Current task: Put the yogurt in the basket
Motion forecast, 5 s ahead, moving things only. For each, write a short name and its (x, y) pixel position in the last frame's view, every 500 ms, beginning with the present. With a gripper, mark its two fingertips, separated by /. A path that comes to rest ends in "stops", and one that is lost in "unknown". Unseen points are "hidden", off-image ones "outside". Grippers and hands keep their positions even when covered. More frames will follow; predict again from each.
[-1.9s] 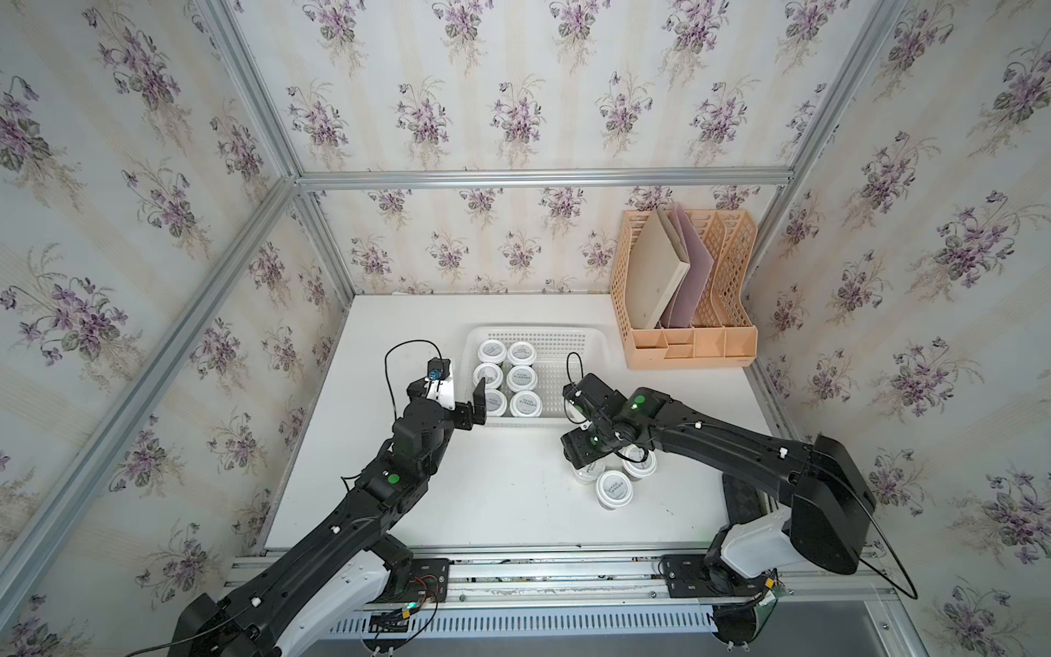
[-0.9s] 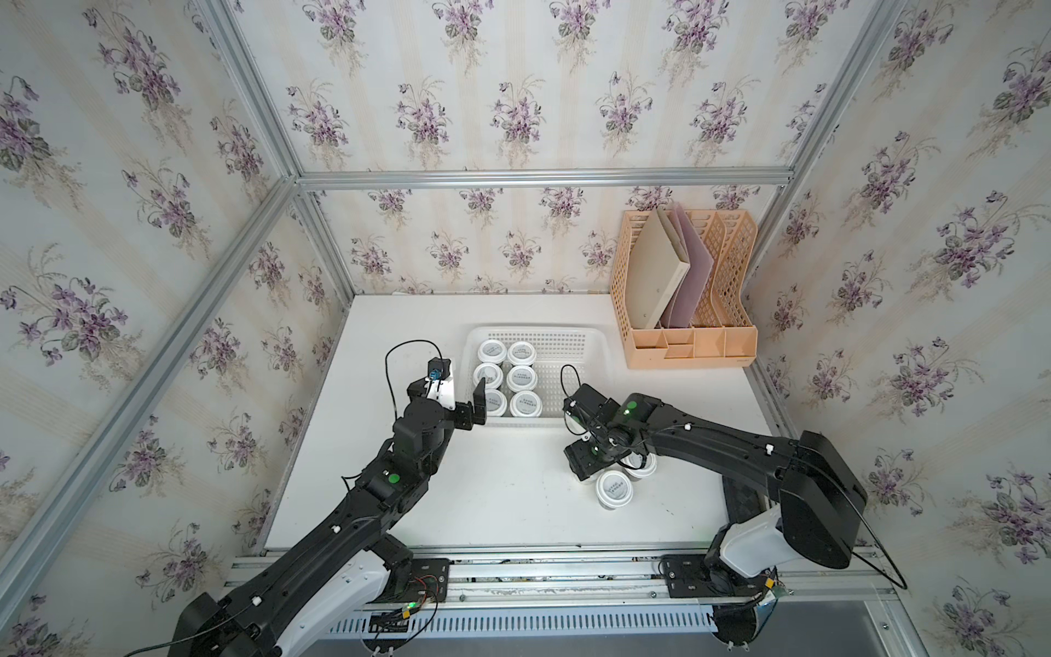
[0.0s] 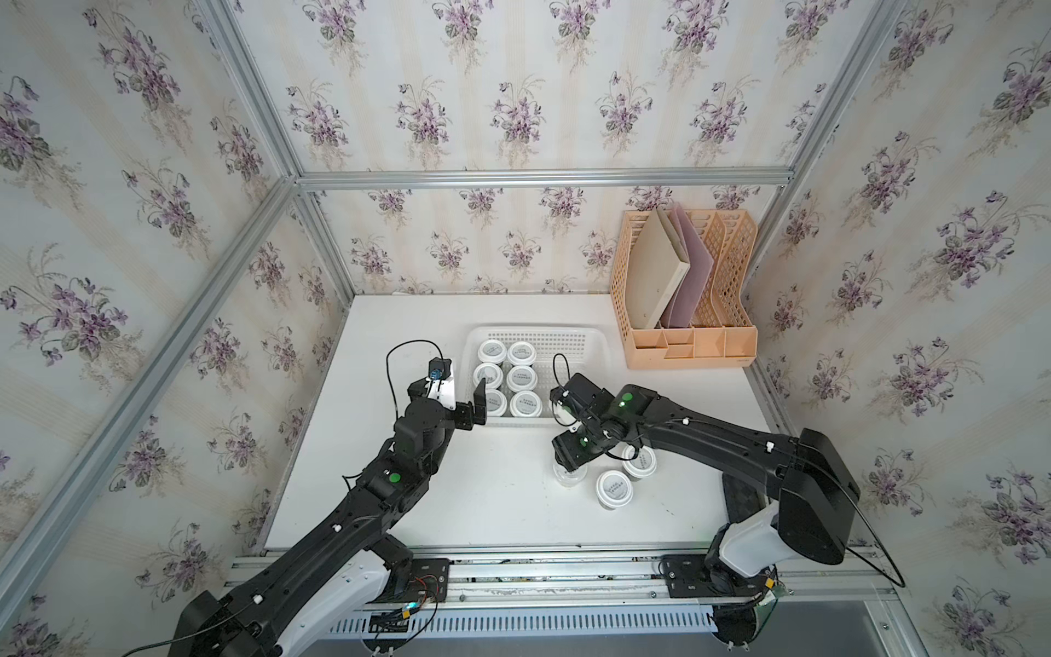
white yogurt cup: (570, 468) (570, 468) (570, 468) (570, 468) (557, 465) (534, 439) (553, 379) (560, 356) stops
robot's right gripper: (558, 459)/(581, 446) (556, 464)/(582, 448) (559, 477)/(586, 459) (558, 475)/(582, 460) (548, 472)/(571, 457) (528, 440)/(551, 423) (543, 382)/(566, 371) (552, 361)/(574, 351) stops

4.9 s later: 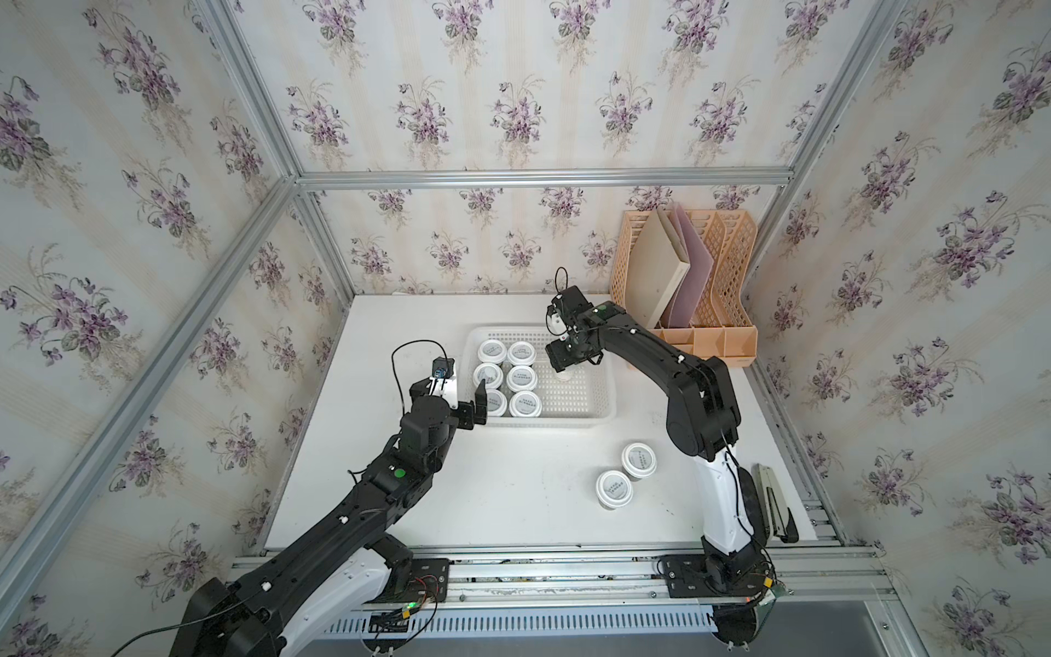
robot's right gripper: (553, 364)/(577, 354) (563, 372)/(580, 365) (559, 378)/(574, 372) (559, 381)/(575, 374) (578, 409)/(605, 396) (601, 472)/(632, 459) (600, 490)/(632, 476) (602, 495)/(635, 481) (599, 495)/(632, 481) (600, 495)/(628, 483) (591, 489)/(617, 478)

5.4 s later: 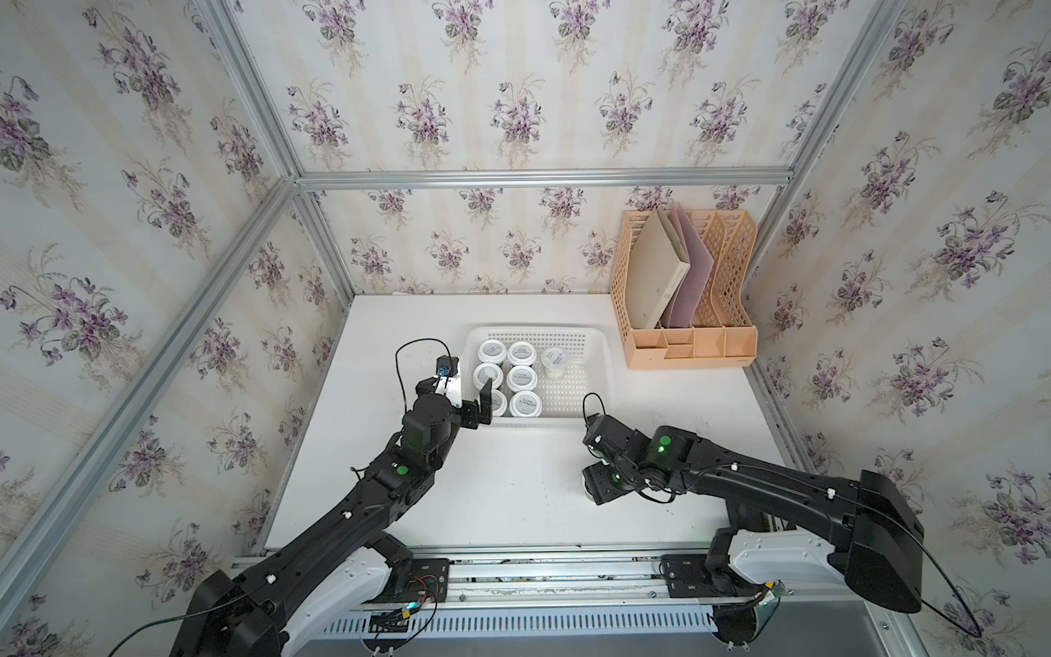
white yogurt cup: (599, 485) (596, 482) (592, 479) (584, 466) (574, 443) (566, 411) (569, 390) (568, 380) (561, 379) stops
robot's right gripper: (588, 488)/(616, 476) (589, 487)/(615, 476) (583, 482)/(608, 471) (575, 468)/(600, 456) (564, 448)/(590, 435) (556, 411)/(583, 398) (559, 393)/(585, 382) (560, 381)/(585, 372) (552, 384)/(575, 376) stops

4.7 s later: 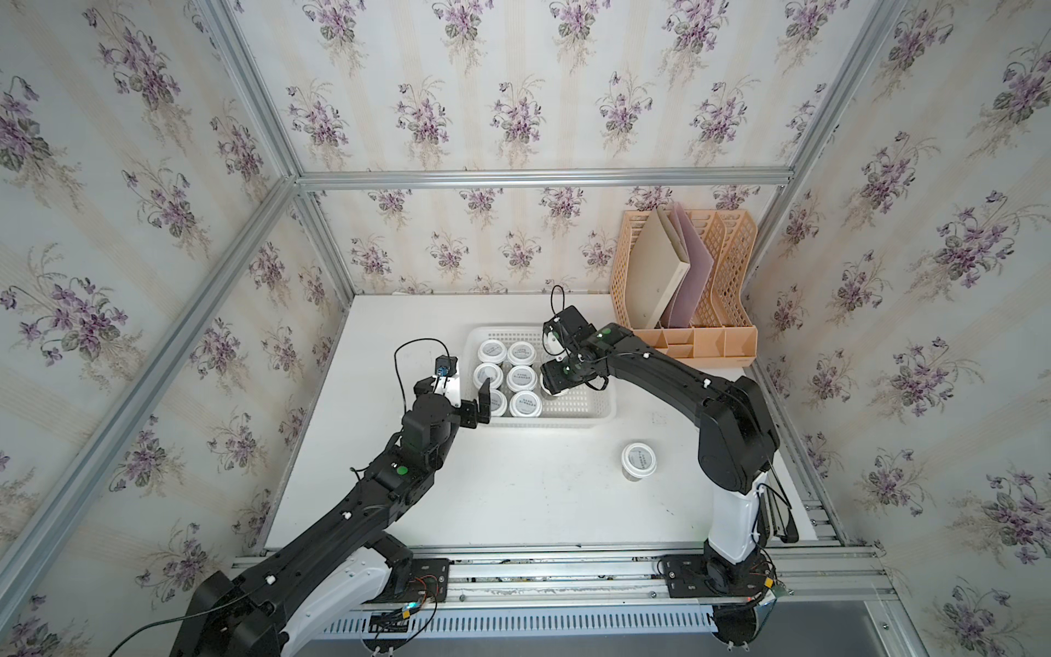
robot's left gripper: (445, 374)/(488, 381) (444, 374)/(488, 381) (444, 374)/(488, 381) (445, 374)/(488, 381) (445, 374)/(488, 381) (446, 374)/(489, 381) (447, 371)/(490, 378) (459, 372)/(502, 383) (474, 373)/(515, 387) (491, 373)/(530, 392) (492, 373)/(532, 392)
robot's right gripper: (546, 384)/(568, 376) (548, 386)/(570, 377) (547, 386)/(571, 376) (548, 384)/(575, 374) (547, 388)/(574, 378) (544, 388)/(569, 379) (554, 391)/(586, 383) (563, 382)/(598, 376) (594, 412)/(632, 406) (622, 451)/(667, 446) (625, 466)/(668, 461)

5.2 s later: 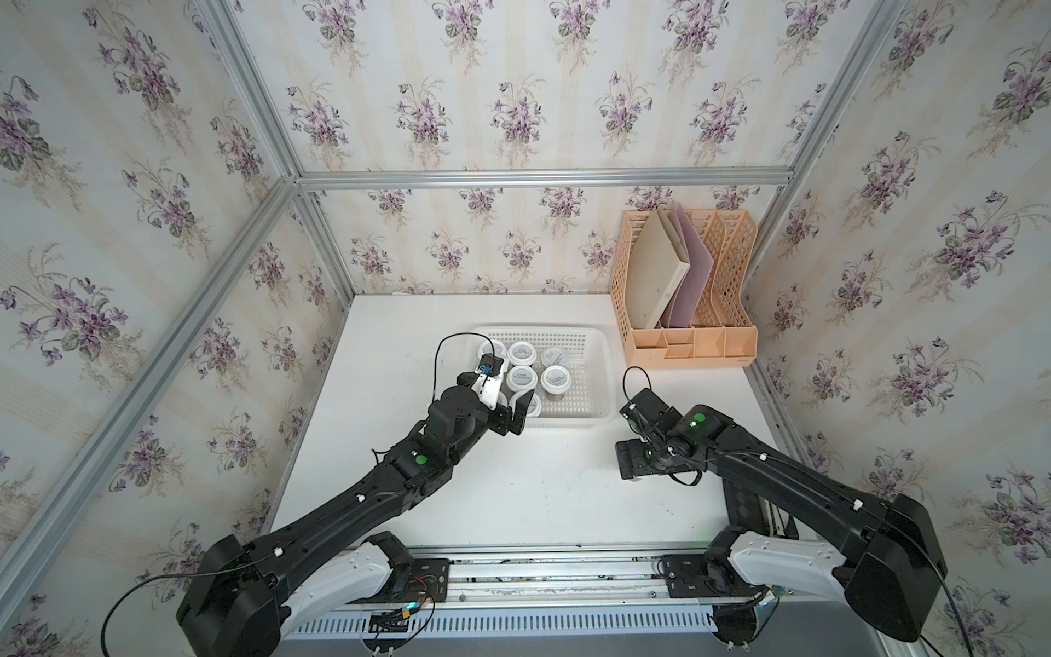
white yogurt cup: (639, 462) (639, 462) (634, 462) (620, 463) (604, 463) stops
robot's right gripper: (623, 465)/(664, 460) (621, 464)/(661, 458) (616, 464)/(652, 459) (601, 464)/(635, 458) (600, 458)/(634, 452) (591, 463)/(627, 455) stops

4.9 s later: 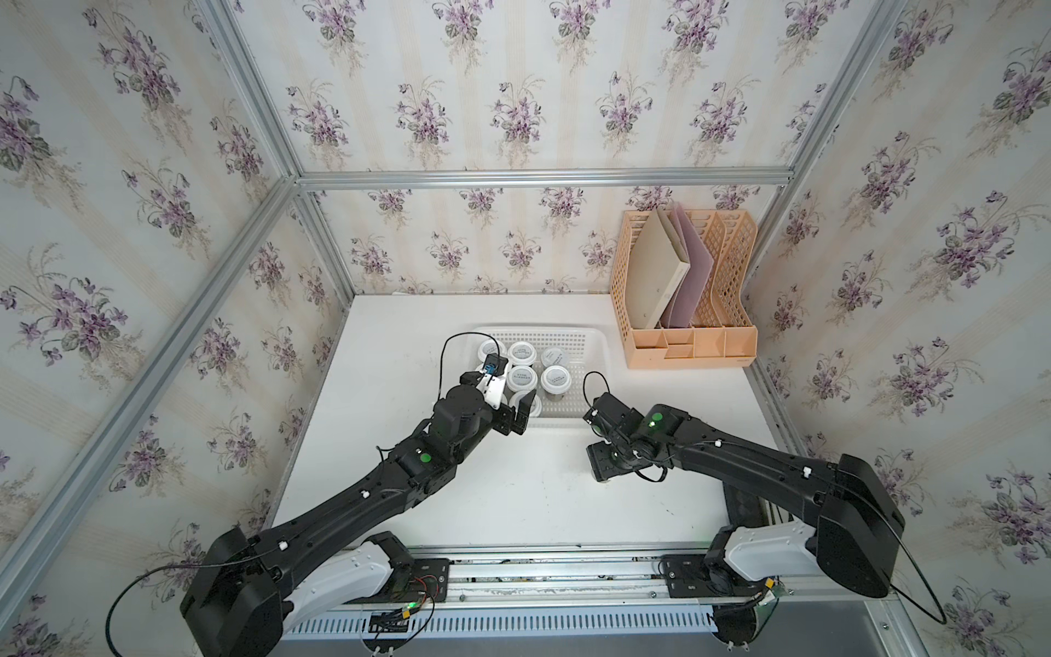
white yogurt cup: (604, 463) (598, 460) (586, 440) (581, 423) (576, 405) (576, 391) (582, 384) (587, 384) (588, 391) (585, 395) (581, 398)
robot's right gripper: (594, 467)/(622, 458) (586, 463)/(614, 454) (575, 442)/(604, 433) (567, 422)/(596, 412) (562, 403)/(591, 393) (561, 392)/(589, 383) (569, 385)/(597, 377) (578, 386)/(604, 379) (578, 397)/(604, 390) (574, 403)/(599, 396) (569, 405)/(593, 398)

